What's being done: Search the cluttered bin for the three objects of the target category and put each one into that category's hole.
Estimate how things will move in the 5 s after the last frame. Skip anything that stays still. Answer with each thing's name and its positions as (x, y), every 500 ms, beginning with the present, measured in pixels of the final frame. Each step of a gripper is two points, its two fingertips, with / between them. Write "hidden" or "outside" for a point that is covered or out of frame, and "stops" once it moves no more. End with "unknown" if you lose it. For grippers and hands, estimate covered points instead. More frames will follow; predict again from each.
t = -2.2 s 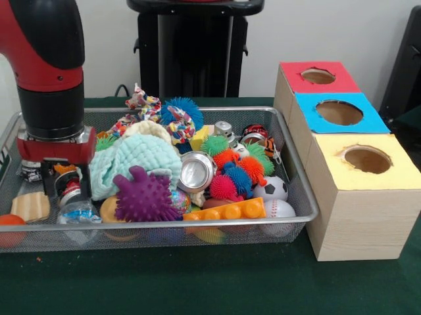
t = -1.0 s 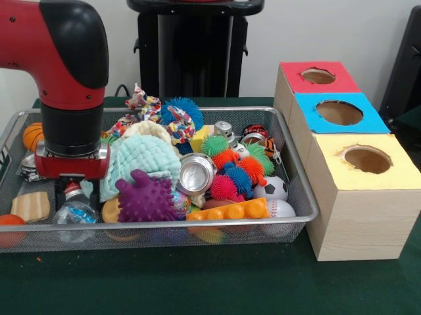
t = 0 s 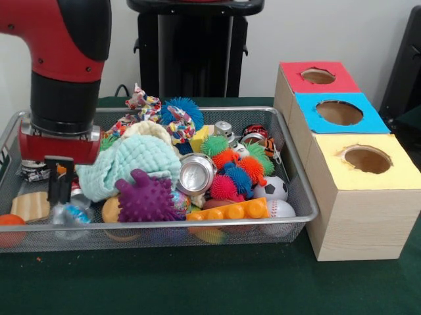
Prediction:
crushed clear plastic bottle: (72, 220) (75, 217) (75, 217) (75, 217) (75, 217) (75, 217) (74, 217) (72, 219) (64, 213) (64, 209) (60, 195)
crushed red soda can: (72, 190) (70, 188) (70, 188) (70, 188) (70, 188) (70, 188) (70, 188) (71, 193) (71, 193) (71, 190) (68, 180)
robot gripper: (53, 203)/(64, 203) (36, 188)/(48, 190) (30, 177)/(74, 181) (53, 175)/(94, 178) (27, 207)/(70, 209) (28, 209)/(70, 212) (53, 207)/(91, 208) (51, 222)/(89, 224) (73, 224)/(84, 225) (72, 218)/(88, 219) (63, 196)/(98, 198)

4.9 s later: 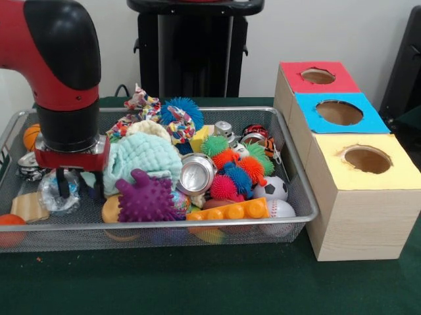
crushed clear plastic bottle: (59, 192) (61, 204) (59, 203) (54, 204) (50, 218) (57, 222) (56, 222) (56, 223) (57, 223) (57, 223) (53, 222)
crushed red soda can: (68, 180) (68, 179) (67, 179) (60, 180) (68, 181) stops
robot gripper: (64, 197)/(100, 199) (56, 190)/(91, 194) (56, 191)/(90, 194) (39, 194)/(74, 199) (39, 197)/(49, 200) (32, 202)/(48, 204) (13, 207)/(49, 210) (0, 204)/(25, 209) (14, 200)/(46, 204) (38, 200)/(75, 204) (39, 206)/(75, 211)

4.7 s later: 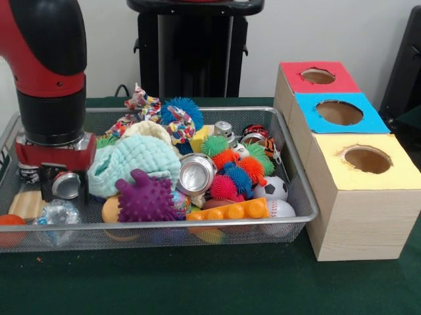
crushed clear plastic bottle: (57, 223) (50, 222) (45, 221) (49, 220) (54, 224) (54, 222) (52, 213) (40, 216) (63, 224) (74, 225) (75, 225)
crushed red soda can: (66, 180) (67, 180) (67, 180) (68, 180) (71, 179) (75, 179) (68, 180) stops
wooden block: (28, 205) (28, 205) (28, 205) (28, 205) (28, 205) (28, 205) (27, 205) (27, 205) (27, 206) (30, 202) (36, 193)
smooth orange ball: (9, 231) (9, 231) (9, 231) (9, 231) (9, 231) (9, 231) (8, 231) (7, 231) (7, 231) (14, 218) (26, 201)
robot gripper: (47, 201)/(84, 206) (33, 209)/(69, 214) (23, 215)/(58, 220) (32, 209)/(66, 216) (61, 198)/(93, 205) (63, 203)/(96, 209) (39, 209)/(68, 214) (30, 213)/(42, 216) (28, 221)/(41, 224) (14, 224)/(42, 227) (7, 213)/(42, 219)

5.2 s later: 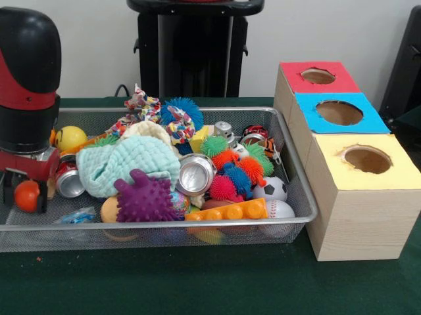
robot gripper: (9, 206)/(41, 213) (14, 183)/(47, 191) (11, 171)/(47, 179) (43, 180)/(87, 189) (78, 206)/(127, 215) (76, 223)/(121, 232) (58, 219)/(101, 229) (50, 217)/(93, 228) (51, 216)/(94, 227) (50, 215)/(93, 227) (58, 218)/(99, 229)

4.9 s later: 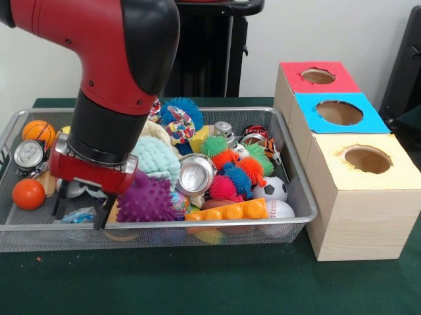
crushed clear plastic bottle: (75, 225) (75, 225) (75, 225) (75, 225) (72, 226) (63, 231) (60, 229) (63, 221) (63, 218) (65, 223) (73, 226)
robot gripper: (57, 219)/(99, 230) (62, 217)/(102, 227) (64, 205)/(102, 216) (68, 211)/(104, 221) (54, 216)/(91, 225) (56, 221)/(72, 225) (51, 217)/(62, 220) (45, 208)/(72, 217) (28, 202)/(61, 214) (22, 201)/(53, 214) (41, 206)/(70, 217)

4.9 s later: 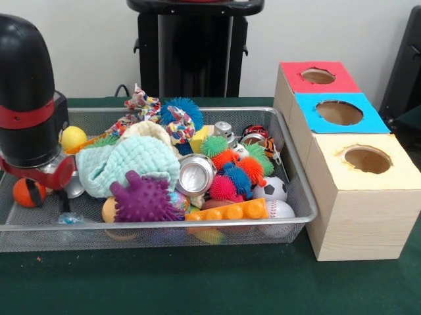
crushed clear plastic bottle: (72, 227) (75, 220) (40, 213) (46, 211) (56, 210) (62, 210) (70, 221) (80, 220) stops
crushed red soda can: (69, 177) (68, 179) (70, 180) (70, 180) hidden hidden hidden hidden hidden (63, 186) (63, 186)
wooden block: (39, 184) (38, 183) hidden hidden hidden hidden (28, 171) (26, 169) hidden hidden hidden
smooth orange ball: (30, 192) (23, 194) (20, 193) (21, 193) (21, 194) (21, 194) (18, 201) (10, 222) (2, 204) (31, 190) (25, 192)
crushed black and silver can: hidden (30, 159) hidden (30, 160) (30, 160) (29, 160) (26, 155) (24, 151) hidden (26, 158) (27, 160)
robot gripper: (38, 205)/(66, 217) (57, 207)/(87, 217) (11, 221)/(49, 226) (32, 217)/(57, 220) (43, 214)/(58, 218) (45, 216)/(57, 219) (39, 222)/(49, 226) (34, 224)/(48, 228) (15, 224)/(48, 230) (36, 203)/(71, 210) (43, 200)/(76, 206)

